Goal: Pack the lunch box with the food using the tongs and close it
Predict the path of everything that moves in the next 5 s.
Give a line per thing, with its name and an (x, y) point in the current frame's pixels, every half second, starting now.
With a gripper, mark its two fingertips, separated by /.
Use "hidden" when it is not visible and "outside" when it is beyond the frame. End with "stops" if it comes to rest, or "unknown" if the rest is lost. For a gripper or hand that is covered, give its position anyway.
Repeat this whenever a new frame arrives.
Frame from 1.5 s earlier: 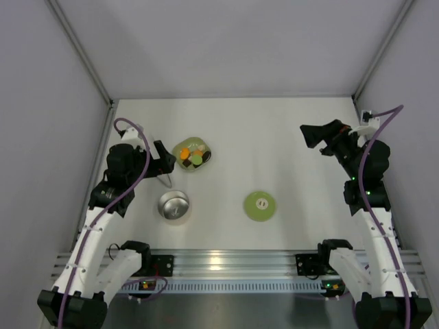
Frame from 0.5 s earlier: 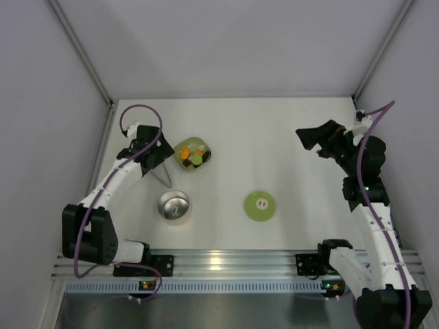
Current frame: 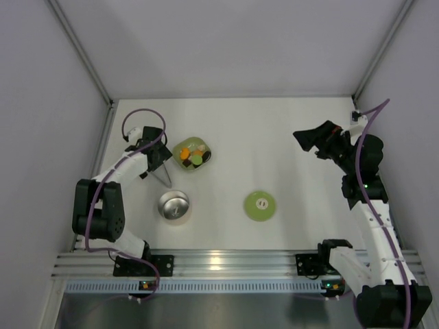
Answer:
metal tongs: (160, 170) (160, 170) (160, 170) (160, 170) (161, 170) (162, 170) (162, 170) (162, 168) (157, 150) (156, 146) (163, 145)
robot's left gripper: (146, 172)/(163, 158) (147, 176)/(164, 163) (149, 175)/(164, 163) (149, 175)/(164, 163) (152, 176)/(166, 164) (152, 177)/(165, 166) (151, 176)/(163, 166) (152, 176)/(162, 168) (147, 161)/(159, 152) (148, 157)/(160, 150) (158, 153)/(168, 149)
robot's right gripper: (296, 132)/(312, 137) (295, 133)/(311, 139) (293, 139)/(308, 145) (292, 140)/(306, 147) (291, 144)/(305, 151) (290, 145)/(304, 153) (289, 146)/(303, 154) stops

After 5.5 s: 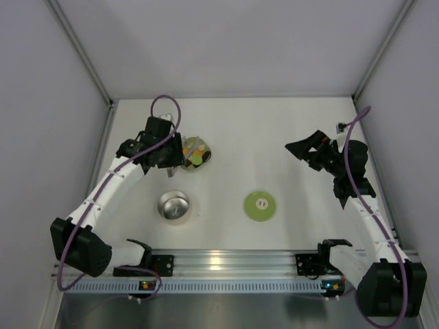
metal tongs: (182, 155) (185, 163) (185, 166) (185, 168) (184, 167) (177, 164) (162, 182) (155, 197) (156, 204) (158, 212) (160, 217)
round green food slice: (196, 160) (196, 160) (195, 159) (194, 158) (191, 156) (186, 151) (175, 163) (170, 177) (172, 184) (174, 193) (176, 199)
robot's left gripper: (174, 163)/(185, 161) (176, 171)/(186, 170) (177, 175)/(188, 174) (179, 175)/(186, 174) (180, 174)/(185, 174) (174, 168)/(179, 168) (157, 190)/(163, 190) (150, 205)/(156, 204) (152, 216)/(157, 215) (154, 222)/(159, 221) (155, 226)/(160, 225)
robot's right gripper: (287, 145)/(300, 153) (287, 147)/(300, 155) (287, 147)/(299, 155) (286, 148)/(299, 157) (286, 148)/(299, 157) (286, 148)/(299, 157) (281, 150)/(294, 158) (277, 156)/(290, 163) (272, 163)/(286, 169) (270, 169)/(284, 175) (270, 169)/(284, 175)

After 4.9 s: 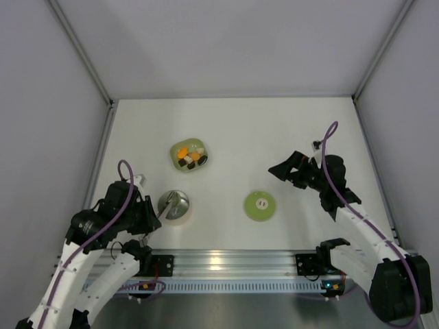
metal tongs: (160, 217) (162, 216) (164, 214) (167, 206) (169, 200) (165, 199) (165, 190) (176, 170) (179, 165) stops
round steel lunch box: (174, 206) (174, 206) (175, 205) (179, 199) (181, 193) stops
round green food slice: (176, 199) (177, 199) (179, 198) (182, 192) (183, 187) (184, 194) stops
robot's left gripper: (154, 225)/(160, 224) (155, 228)/(161, 227) (160, 221)/(165, 220) (165, 213)/(170, 212) (165, 206)/(171, 205) (159, 206)/(167, 205) (159, 198)/(167, 197) (170, 176)/(179, 175) (174, 171)/(184, 169) (175, 171)/(185, 169) (176, 175)/(185, 173)
robot's right gripper: (270, 169)/(284, 175) (270, 170)/(284, 176) (270, 170)/(284, 176) (270, 170)/(285, 176) (270, 170)/(285, 176) (270, 170)/(285, 176) (270, 169)/(285, 175) (269, 154)/(284, 160) (266, 154)/(282, 160) stops

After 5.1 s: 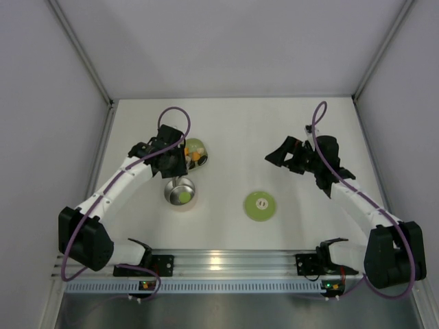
metal tongs: (181, 169) (182, 169) (181, 164) (175, 167) (168, 184) (162, 205) (165, 204) (168, 190) (178, 176) (184, 169) (184, 167)
small whitish food piece: (189, 160) (188, 158) (186, 153) (183, 153) (180, 168) (178, 187) (185, 196) (189, 196) stops
robot's left gripper: (176, 175)/(185, 173) (179, 175)/(185, 174) (177, 171)/(183, 170) (170, 171)/(176, 170) (160, 195)/(166, 194) (157, 213)/(163, 212) (157, 213)/(166, 212) (160, 197)/(169, 196) (173, 181)/(182, 180) (180, 176)/(188, 175) (181, 174)/(190, 173)

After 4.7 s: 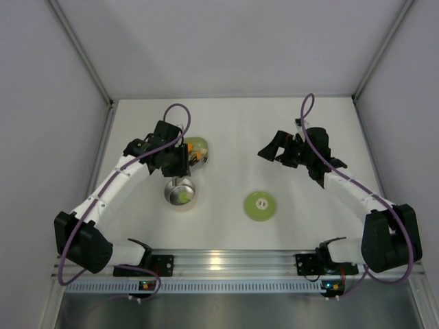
metal tongs: (185, 168) (184, 166) (183, 163) (183, 161) stops
green plate with food: (191, 153) (187, 151) (184, 148) stops
dark oval food piece: (202, 161) (198, 158) (195, 156) (194, 153) (193, 152) (192, 152) (189, 152) (188, 152) (187, 152) (187, 151) (186, 148)
robot's left gripper: (181, 175)/(189, 174) (180, 173)/(188, 172) (178, 170)/(186, 170) (178, 168)/(187, 167) (177, 166)/(186, 165) (175, 165)/(184, 164) (171, 164)/(180, 163) (171, 164)/(181, 163) (174, 167)/(183, 166) (177, 167)/(183, 167) (178, 167)/(183, 166)

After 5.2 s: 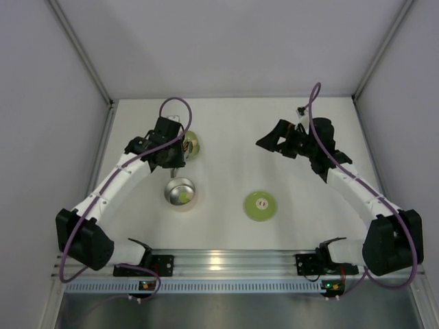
metal tongs: (180, 158) (178, 158) (170, 163) (159, 188) (158, 202) (160, 207) (160, 206) (161, 195) (168, 175) (177, 153) (184, 146)
dark oval food piece: (185, 145) (185, 143) (178, 145) (170, 169) (175, 184) (178, 190) (179, 195) stops
robot's left gripper: (176, 164)/(182, 163) (174, 163)/(180, 162) (164, 169)/(171, 169) (154, 196)/(160, 195) (153, 209)/(159, 208) (154, 215)/(161, 214) (153, 214)/(162, 213) (152, 204)/(161, 204) (161, 182)/(170, 180) (179, 152)/(187, 151) (179, 151)/(187, 150)
robot's right gripper: (257, 142)/(272, 147) (255, 138)/(270, 143) (255, 136)/(269, 142) (255, 132)/(269, 139) (253, 129)/(267, 137) (255, 114)/(268, 124) (256, 113)/(268, 124) (257, 113)/(269, 123) (260, 123)/(273, 132) (263, 133)/(278, 139) (264, 135)/(279, 141)

